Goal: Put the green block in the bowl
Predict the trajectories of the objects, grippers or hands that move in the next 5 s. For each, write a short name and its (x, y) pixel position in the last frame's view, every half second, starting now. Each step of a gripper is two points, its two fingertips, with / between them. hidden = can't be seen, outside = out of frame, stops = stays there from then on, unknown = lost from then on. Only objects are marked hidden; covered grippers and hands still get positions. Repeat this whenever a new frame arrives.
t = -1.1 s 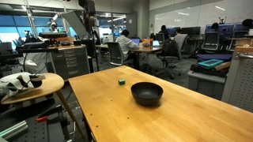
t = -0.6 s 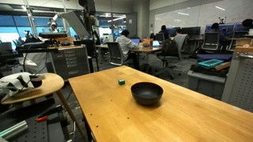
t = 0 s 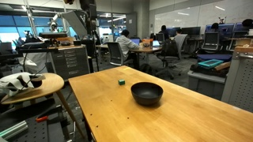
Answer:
green block: (122, 82) (122, 82) (122, 82) (122, 82) (122, 82) (122, 82) (122, 82) (122, 82) (122, 82) (125, 74) (131, 71)
gripper: (94, 29)/(90, 34) (99, 41)/(95, 42) (105, 54)/(102, 53) (112, 63)/(108, 61) (116, 72)/(113, 69) (120, 79)/(116, 75) (121, 81)/(118, 78) (121, 83)/(119, 81) (121, 83)/(119, 81) (124, 75)/(122, 73) (131, 71)/(129, 69)

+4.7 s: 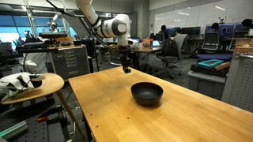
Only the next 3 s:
green block: (128, 70) (135, 72) (139, 80) (142, 89) (148, 95) (150, 98) (150, 98)
gripper: (127, 72)/(125, 70) (134, 73)/(132, 71) (137, 84)/(135, 81) (140, 92)/(139, 89) (145, 91)/(144, 87) (148, 88)/(146, 81) (142, 79)/(139, 74)

